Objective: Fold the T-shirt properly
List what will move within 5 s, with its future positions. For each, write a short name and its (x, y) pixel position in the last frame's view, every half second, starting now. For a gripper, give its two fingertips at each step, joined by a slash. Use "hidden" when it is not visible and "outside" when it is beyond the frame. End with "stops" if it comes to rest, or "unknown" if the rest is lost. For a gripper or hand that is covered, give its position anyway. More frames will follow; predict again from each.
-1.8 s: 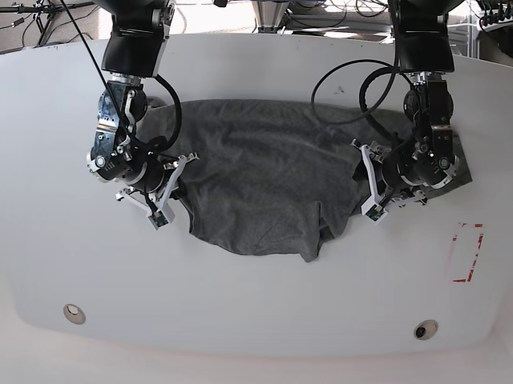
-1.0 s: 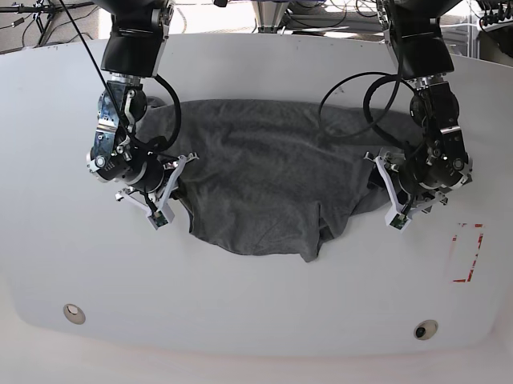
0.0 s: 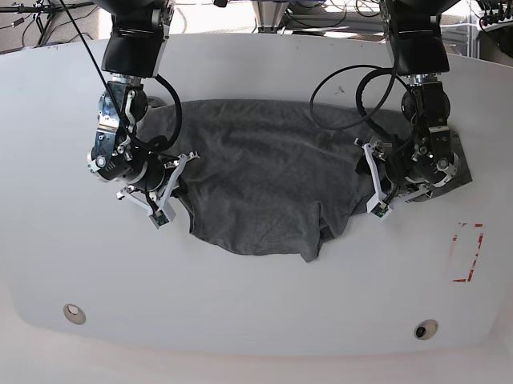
robot's left gripper: (378, 190)/(359, 178) (371, 183)/(363, 178) (373, 176)/(365, 171) (378, 184)/(370, 178) (383, 185)/(375, 180) (395, 202)/(387, 196) (420, 207)/(411, 202) (446, 213)/(437, 210) (463, 203)/(455, 200) (476, 196)/(450, 192) (491, 186)/(462, 185)
robot's right gripper: (182, 193)/(182, 194) (181, 191)/(180, 191) (180, 193)/(179, 193) (185, 209)/(173, 213) (207, 228)/(179, 236) (218, 240)/(192, 245) (224, 236)/(199, 238) (237, 230)/(221, 233) (228, 230)/(226, 230) (225, 230)/(223, 230) (225, 225)/(223, 225)

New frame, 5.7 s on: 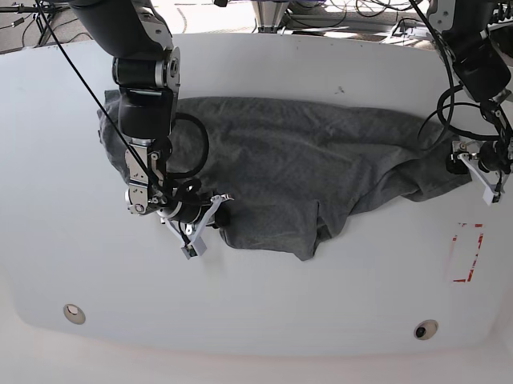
grey T-shirt: (277, 165) (276, 165) (275, 165) (273, 165) (266, 173) (258, 183) (260, 241) (270, 303) (287, 346) (298, 322) (295, 257)
robot's left gripper: (479, 174)/(451, 174) (459, 184)/(432, 182) (446, 185)/(436, 184) (439, 185)/(438, 185) (454, 183)/(453, 183) (467, 225)/(466, 224) (489, 265)/(488, 264) outside outside outside (480, 254)/(478, 254)
robot's right gripper: (225, 224)/(223, 225) (225, 224)/(223, 225) (225, 224)/(223, 225) (224, 227)/(222, 227) (208, 226)/(206, 227) (167, 244)/(165, 244) (141, 293)/(139, 293) (127, 353)/(125, 354) outside (122, 380)/(119, 381) (142, 265)/(140, 266)

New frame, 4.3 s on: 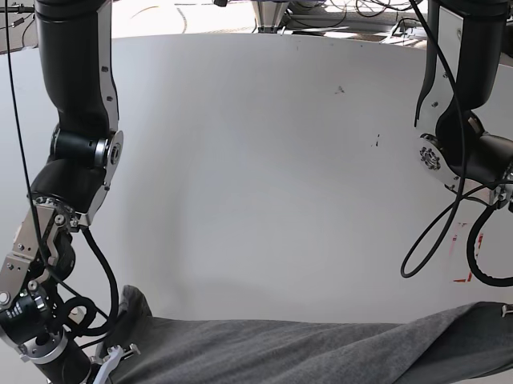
grey T-shirt: (297, 356) (301, 272) (286, 234) (272, 197) (261, 164) (263, 158) (266, 156) (269, 156) (271, 156) (273, 156) (276, 155)
robot's left gripper: outside (495, 285)/(494, 285) (465, 210)/(464, 210) (464, 169)/(463, 168) (472, 153)/(471, 153) (476, 140)/(475, 140) (477, 141)/(476, 141) (489, 141)/(487, 140) stops
robot's right gripper: outside (138, 310)/(136, 311) (150, 211)/(148, 212) (157, 155)/(155, 155) (165, 127)/(163, 128) (169, 121)/(167, 122) (176, 121)/(175, 122) (176, 121)/(174, 121) (177, 121)/(175, 122) (186, 117)/(165, 125) (195, 129)/(171, 139)

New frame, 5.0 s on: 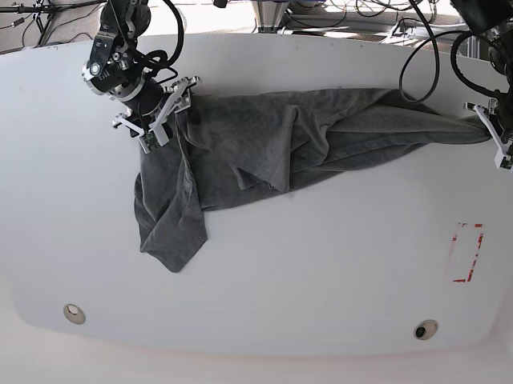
grey T-shirt: (276, 155) (276, 155) (276, 155) (276, 155) (275, 156) (274, 157) (274, 159) (274, 160) (289, 195) (307, 237) (319, 311)
robot's left gripper: (490, 140)/(489, 140) (490, 140)/(489, 140) (490, 140)/(489, 140) (490, 140)/(489, 140) (486, 141)/(484, 140) (485, 141)/(484, 140) (486, 147)/(485, 146) (491, 150)/(490, 149) (498, 190)/(497, 190) outside outside
robot's right gripper: (195, 129)/(171, 139) (174, 180)/(150, 187) (195, 194)/(172, 206) (201, 179)/(180, 190) (193, 183)/(180, 188) (180, 192)/(179, 192) (164, 203)/(163, 204) (161, 201)/(160, 201) (157, 240)/(156, 241) (147, 306)/(145, 306) outside

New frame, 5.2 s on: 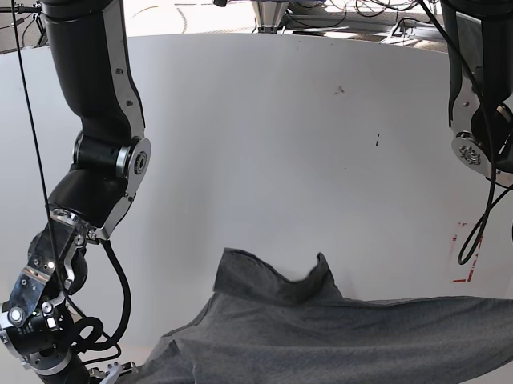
grey T-shirt: (321, 336) (325, 338) (321, 296) (317, 254) (309, 205) (308, 173) (305, 155) (305, 147) (306, 145) stops
robot's left gripper: outside outside outside outside outside outside (511, 125)/(510, 125) (510, 116)/(509, 116) (510, 113)/(509, 113) outside/(511, 111) outside/(511, 111)
robot's right gripper: outside outside outside (114, 283)/(113, 284) (141, 187)/(140, 187) (154, 138)/(153, 139) (162, 109)/(161, 110) (165, 99)/(164, 100) (181, 91)/(146, 104) (180, 150)/(144, 163) (216, 209)/(182, 223)

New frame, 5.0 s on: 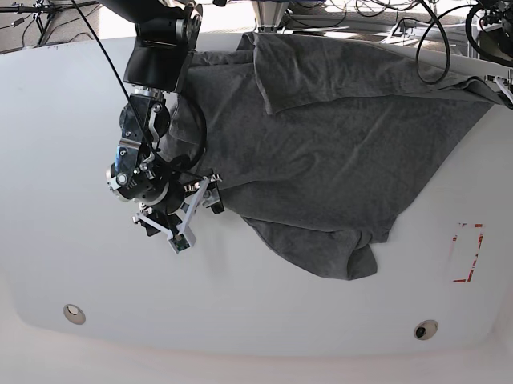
grey T-shirt: (309, 144) (309, 144) (309, 144) (309, 144) (309, 144) (309, 144) (307, 145) (297, 144) (285, 144) (282, 181) (289, 256)
robot's left gripper: outside/(511, 111) (509, 120)/(508, 119) (504, 119)/(503, 119) (505, 119)/(504, 118) (505, 119)/(504, 118) (505, 119)/(504, 118) (505, 119)/(504, 118) (504, 119)/(503, 119) (499, 140)/(498, 140) (511, 183)/(511, 182) outside
robot's right gripper: (216, 209)/(182, 223) (240, 235)/(210, 245) (257, 245)/(229, 252) (273, 239)/(246, 243) (294, 237)/(266, 241) (293, 237)/(274, 239) (277, 242)/(276, 242) (251, 248)/(249, 248) (214, 245)/(213, 246) (204, 277)/(202, 278) (163, 355)/(161, 356)

